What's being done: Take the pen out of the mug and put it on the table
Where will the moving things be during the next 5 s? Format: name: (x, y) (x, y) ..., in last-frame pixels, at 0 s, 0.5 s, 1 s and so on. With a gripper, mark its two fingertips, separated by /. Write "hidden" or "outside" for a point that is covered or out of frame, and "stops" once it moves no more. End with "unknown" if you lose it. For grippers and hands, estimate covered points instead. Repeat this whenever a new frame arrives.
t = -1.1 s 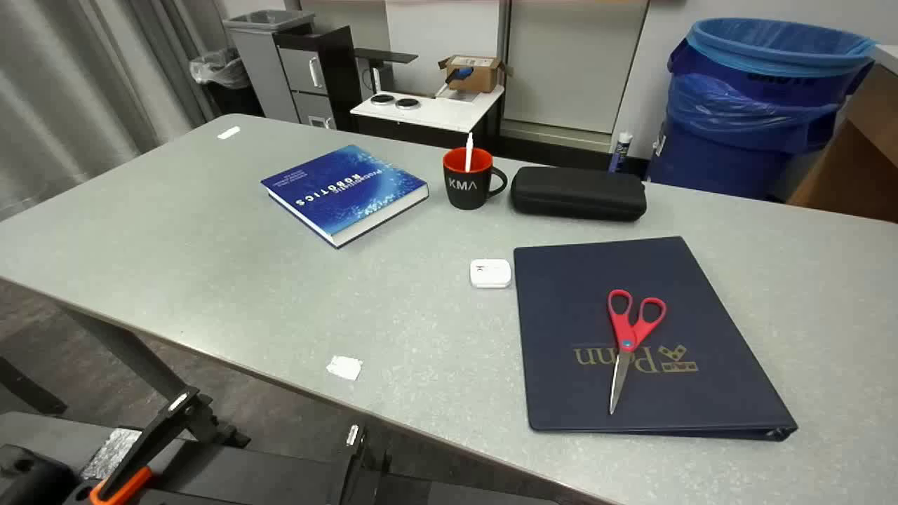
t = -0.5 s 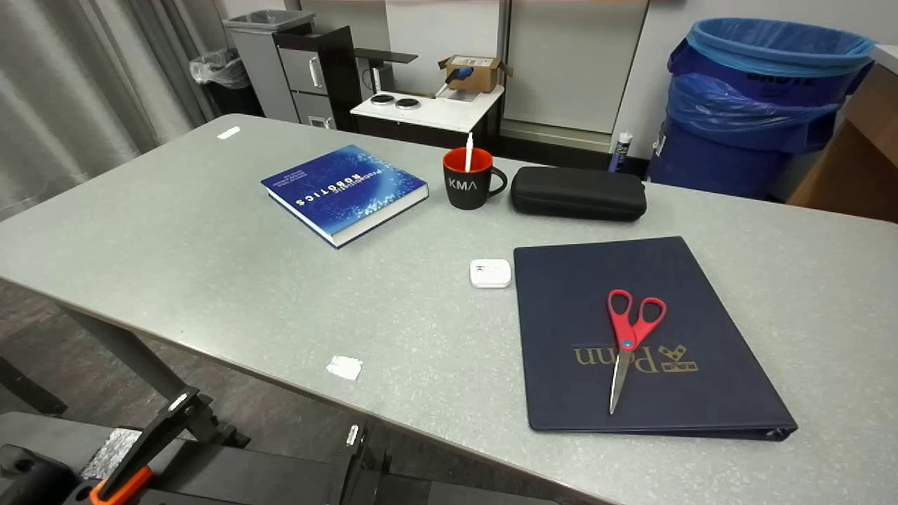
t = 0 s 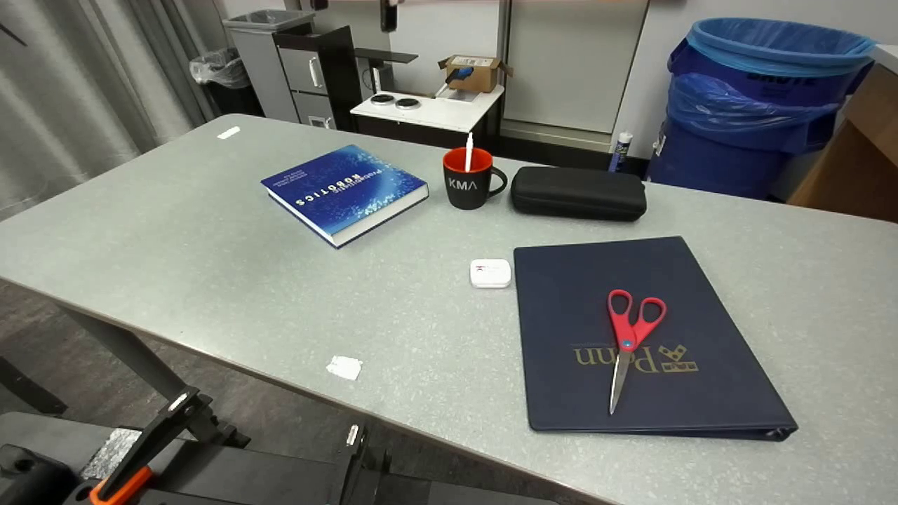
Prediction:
white pen: (467, 166) (467, 166) (467, 166) (467, 166) (467, 166) (467, 166) (467, 166) (465, 166) (460, 157) (443, 159) (414, 203)
gripper: (389, 28)/(325, 9) (391, 32)/(329, 11) (427, 88)/(379, 69) (459, 138)/(422, 121) (466, 140)/(429, 125) (485, 135)/(445, 125) (485, 146)/(447, 136) (480, 146)/(463, 141) (479, 139)/(474, 138) (459, 97)/(454, 96) (434, 173)/(429, 172)

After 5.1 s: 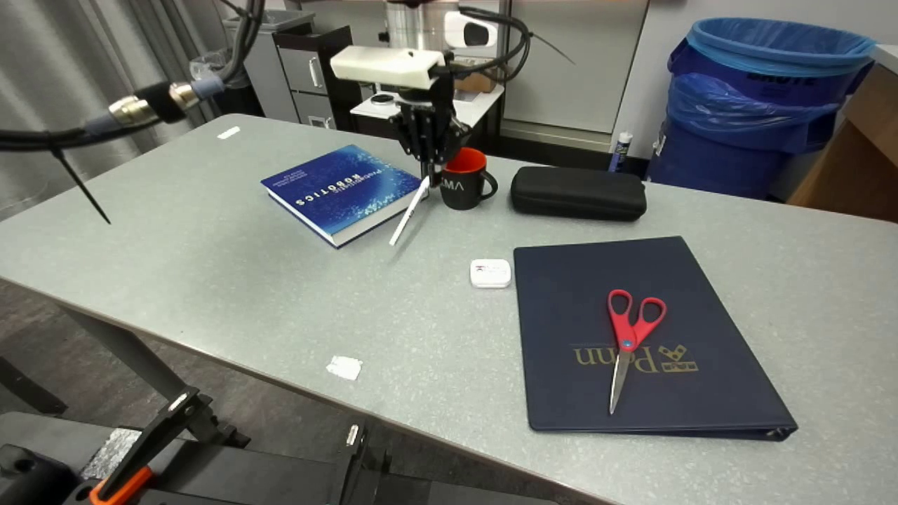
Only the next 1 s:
white pen: (410, 209) (429, 256) (445, 265)
gripper: (435, 184)/(430, 182) (451, 223)/(438, 220) (460, 214)/(422, 208)

